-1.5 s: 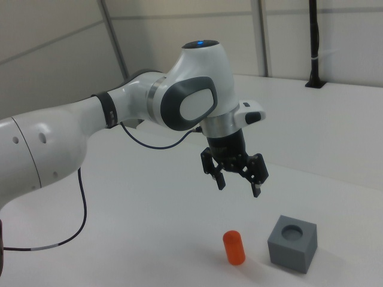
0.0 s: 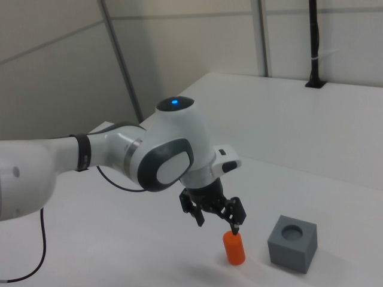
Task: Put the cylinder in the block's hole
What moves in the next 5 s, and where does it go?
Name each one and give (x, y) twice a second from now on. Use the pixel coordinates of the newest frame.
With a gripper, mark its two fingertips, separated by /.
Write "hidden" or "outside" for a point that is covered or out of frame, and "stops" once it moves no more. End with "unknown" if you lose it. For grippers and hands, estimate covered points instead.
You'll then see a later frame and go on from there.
orange cylinder: (234, 248) (233, 247) (232, 247) (239, 236) (258, 212) (283, 218) (289, 222) (295, 218) (301, 201) (295, 190) (289, 180)
gripper: (236, 231)/(204, 224) (239, 240)/(208, 234) (244, 242)/(214, 236) (242, 239)/(225, 235) (266, 210)/(250, 204) (297, 212)/(279, 204) (300, 222)/(282, 214) (303, 224)/(277, 211) (306, 222)/(274, 206) (294, 205)/(260, 192) (269, 204)/(234, 194)

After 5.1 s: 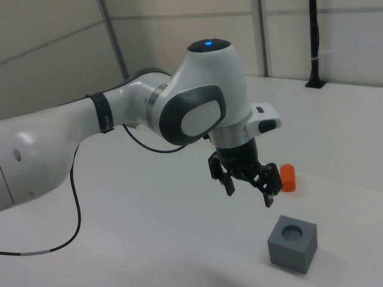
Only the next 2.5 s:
orange cylinder: (288, 178) (278, 178) (269, 179) (261, 180) (253, 180) (248, 181)
gripper: (269, 203)/(234, 193) (264, 200)/(229, 191) stops

